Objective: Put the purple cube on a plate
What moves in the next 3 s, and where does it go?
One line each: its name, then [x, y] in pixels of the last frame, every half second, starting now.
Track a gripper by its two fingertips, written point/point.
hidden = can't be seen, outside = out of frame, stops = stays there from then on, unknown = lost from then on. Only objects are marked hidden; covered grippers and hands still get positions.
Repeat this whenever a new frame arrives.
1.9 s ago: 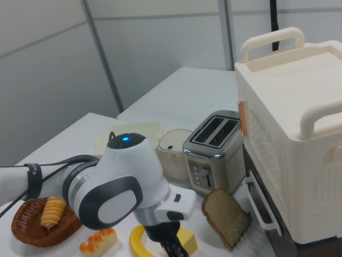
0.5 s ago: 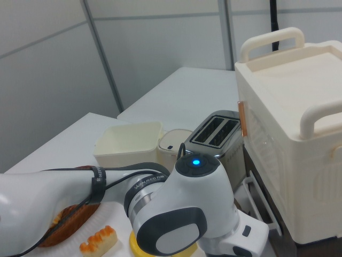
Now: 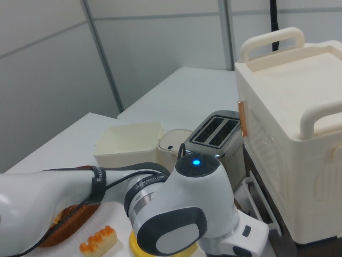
gripper: outside outside/[222, 251] [167, 195]/[150, 177] [128, 165]/[111, 154] [145, 166]/[125, 154] [145, 166]/[126, 153] unknown

